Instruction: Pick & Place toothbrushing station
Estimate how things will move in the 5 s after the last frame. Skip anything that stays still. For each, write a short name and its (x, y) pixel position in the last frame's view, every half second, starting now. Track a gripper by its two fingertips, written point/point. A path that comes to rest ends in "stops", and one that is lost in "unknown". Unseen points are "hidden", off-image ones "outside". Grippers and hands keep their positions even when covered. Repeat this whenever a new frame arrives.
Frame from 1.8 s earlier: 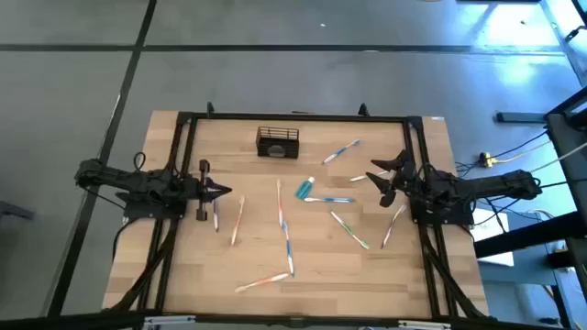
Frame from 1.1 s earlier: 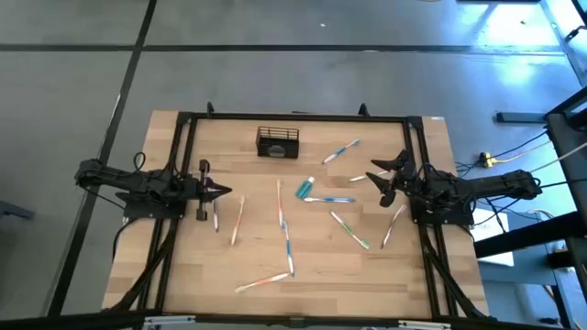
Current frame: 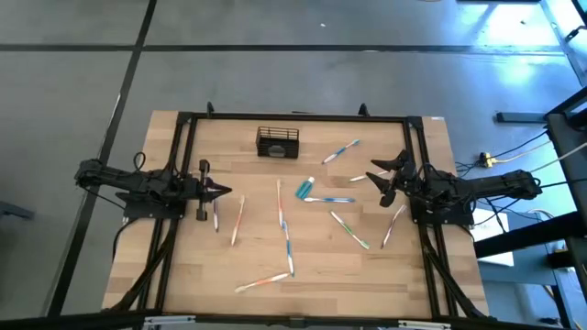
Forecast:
robot's right gripper: (367, 173)/(371, 161) (367, 173)/(371, 161) (367, 173)/(371, 161) (367, 173)/(371, 161) (368, 171)/(372, 161) (370, 168)/(373, 158) (373, 164)/(377, 154) (373, 158)/(377, 146) (354, 165)/(360, 154) (339, 179)/(344, 167) (331, 192)/(334, 180)

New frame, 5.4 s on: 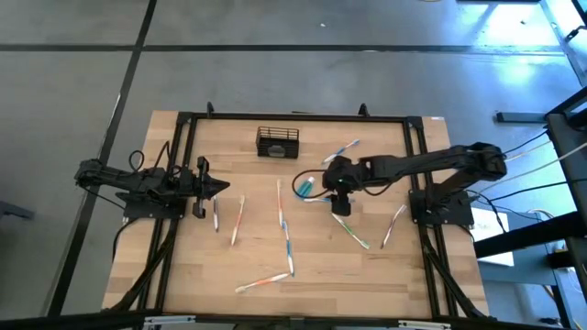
blue and white toothbrush: (328, 200) (328, 200) (328, 200) (329, 200) (330, 201) (329, 201) (327, 190) (325, 173) (323, 157) (320, 137) (310, 129)
robot's right gripper: (326, 198)/(327, 185) (320, 202)/(321, 190) (317, 205)/(317, 196) (317, 201)/(317, 199) (318, 200)/(318, 199) (316, 201)/(316, 200) (316, 198)/(316, 197) (318, 180)/(318, 179) (312, 153)/(312, 152) (319, 125)/(320, 124) (312, 121)/(313, 120)

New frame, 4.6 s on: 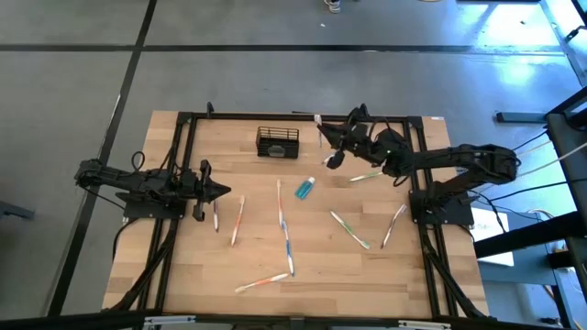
blue and white toothbrush: (319, 131) (306, 128) (295, 127) (294, 127) (288, 128) (287, 130) (286, 134) (286, 136) stops
robot's right gripper: (317, 124)/(317, 123) (307, 119)/(307, 118) (293, 119)/(294, 118) (292, 121)/(293, 120) (285, 122)/(286, 121) (286, 124)/(287, 123) (285, 128)/(285, 127) (284, 130)/(285, 129) (284, 133)/(285, 132) stops

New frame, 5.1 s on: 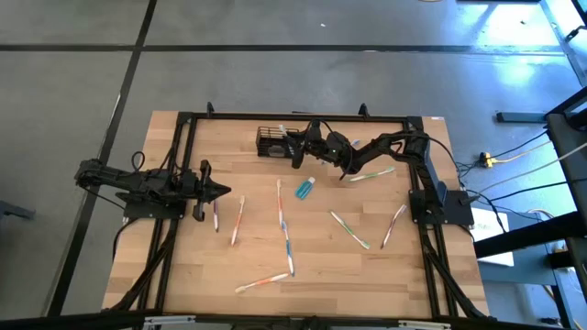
robot's left gripper: (231, 190)/(231, 190) (231, 190)/(231, 190) (231, 190)/(231, 190) (231, 190)/(231, 190) (231, 190)/(231, 190) (231, 190)/(231, 190) (232, 191)/(232, 192) (232, 183)/(232, 186) (219, 153)/(224, 159) (215, 142)/(220, 147) (224, 155)/(230, 158)
robot's right gripper: (283, 136)/(285, 132) (281, 138)/(284, 133) (281, 139)/(284, 134) (280, 142)/(284, 134) (283, 143)/(288, 133) (293, 142)/(299, 132) (315, 161)/(319, 151) (332, 158)/(336, 151) (333, 132)/(338, 123) (336, 126)/(342, 118) (339, 122)/(346, 115)

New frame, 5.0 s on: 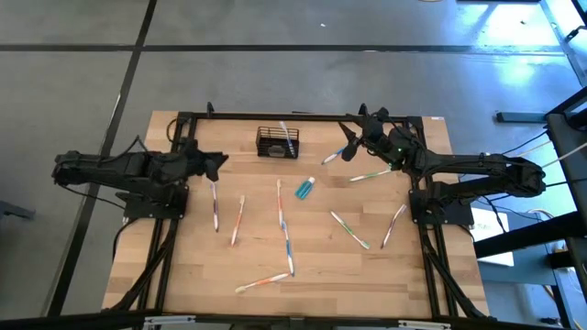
purple and white toothbrush: (216, 207) (216, 207) (216, 207) (216, 207) (216, 207) (216, 207) (214, 206) (213, 206) (217, 204) (237, 191) (249, 168)
robot's left gripper: (224, 155)/(230, 158) (223, 178)/(230, 179) (209, 190)/(217, 189) (207, 191)/(216, 190) (207, 189)/(215, 187) (207, 188)/(216, 187) (211, 188)/(215, 187) (212, 187)/(214, 187) (221, 184)/(223, 184) (247, 170)/(248, 170) (263, 147)/(265, 147)

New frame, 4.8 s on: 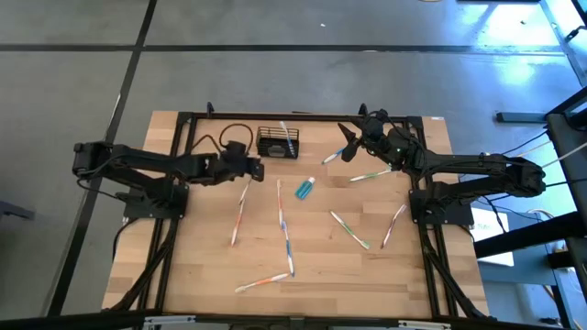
purple and white toothbrush: (249, 182) (249, 147) (249, 111) (251, 105) (255, 107) (259, 112) (262, 118) (262, 122) stops
robot's left gripper: (259, 158)/(261, 158) (264, 126)/(265, 127) (253, 95)/(255, 96) (259, 91)/(260, 91) (263, 94)/(264, 95) (267, 101)/(268, 102) (272, 108)/(273, 109) (272, 115)/(274, 115) (270, 114)/(275, 116) (269, 109)/(278, 113) (272, 113)/(278, 120)

